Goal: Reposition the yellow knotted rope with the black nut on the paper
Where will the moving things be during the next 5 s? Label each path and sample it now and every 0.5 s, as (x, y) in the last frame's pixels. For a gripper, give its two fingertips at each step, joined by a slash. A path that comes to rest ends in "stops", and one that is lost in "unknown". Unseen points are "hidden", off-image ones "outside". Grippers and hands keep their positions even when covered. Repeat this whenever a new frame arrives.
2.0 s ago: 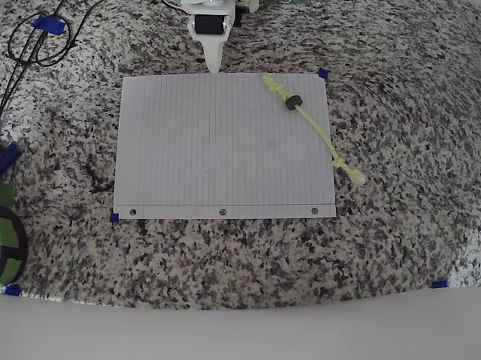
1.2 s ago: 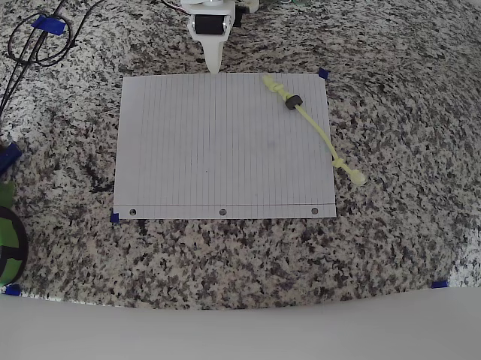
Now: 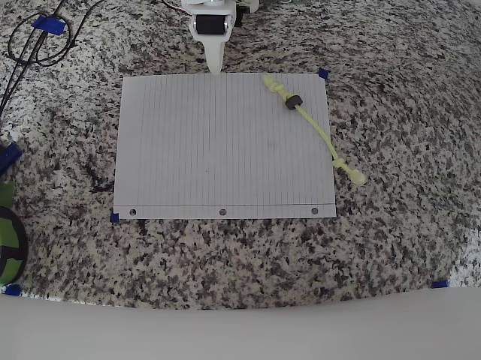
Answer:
white gripper with green tape: (216, 74)/(216, 71) (222, 71)/(222, 69) (251, 77)/(251, 74) (280, 83)/(280, 79) (273, 75)/(275, 70) (270, 77)/(273, 69) (271, 91)/(276, 78) (270, 94)/(276, 80) (272, 97)/(279, 82) (275, 97)/(280, 83) (277, 92)/(279, 87)

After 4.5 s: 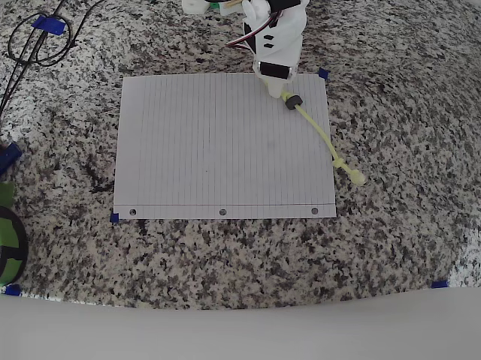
yellow knotted rope with black nut: (312, 124) (313, 126) (288, 112) (263, 97) (219, 90) (169, 85) (100, 83) (144, 93) (177, 98) (204, 101) (219, 103)
white gripper with green tape: (275, 97)/(280, 83) (277, 92)/(279, 87) (266, 78)/(263, 76) (255, 64)/(247, 64) (208, 57)/(197, 54) (153, 51)/(140, 43) (92, 58)/(80, 48) (152, 72)/(141, 68) (205, 71)/(188, 71) (252, 67)/(226, 70) (259, 69)/(234, 72)

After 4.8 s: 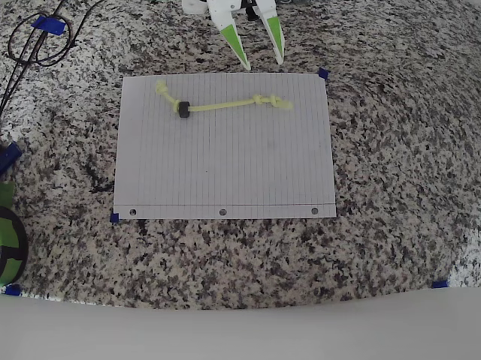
yellow knotted rope with black nut: (219, 103) (219, 103) (219, 103) (219, 103) (219, 103) (219, 103) (219, 103) (219, 102) (219, 102) (216, 103) (169, 90)
white gripper with green tape: (280, 64)/(249, 70) (226, 76)/(212, 75) (186, 74)/(185, 71) (169, 83)/(171, 77) (161, 92)/(166, 81) (160, 94)/(168, 83) (152, 102)/(167, 87) (153, 101)/(165, 88) (155, 99)/(164, 89) (152, 99)/(159, 91) (125, 83)/(123, 74)

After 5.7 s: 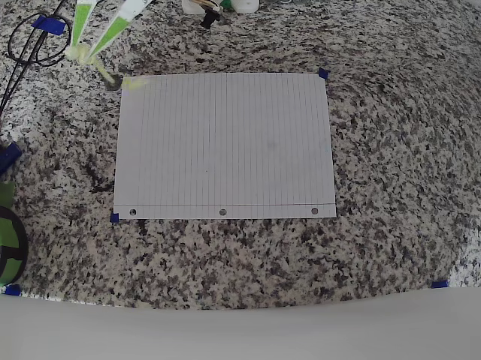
yellow knotted rope with black nut: (104, 72) (89, 52) (130, 103) (137, 105) (158, 105) (202, 100) (215, 102) (219, 106) (223, 110) stops
white gripper with green tape: (86, 60)/(73, 51) (83, 34)/(69, 28) (143, 88)/(133, 83) (153, 87)/(144, 87) (193, 90)/(185, 91) (251, 81)/(246, 85) (244, 80)/(239, 84) (220, 81)/(215, 84) (197, 82)/(191, 84) (166, 93)/(168, 88) (167, 94)/(168, 87)

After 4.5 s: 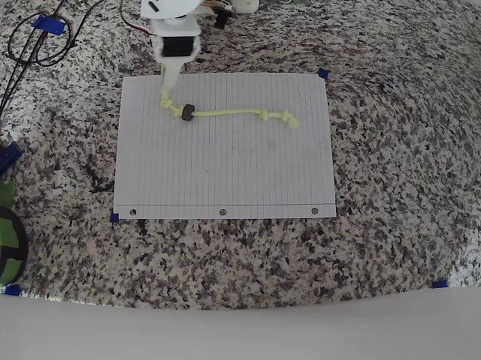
white gripper with green tape: (166, 93)/(168, 88) (167, 94)/(168, 87) (156, 102)/(161, 90) (167, 86)/(168, 83) (165, 97)/(166, 92) (163, 104)/(164, 98) (161, 92)/(162, 88) (162, 77)/(163, 74) (186, 73)/(186, 71) (209, 73)/(209, 70) (212, 73)/(212, 70)

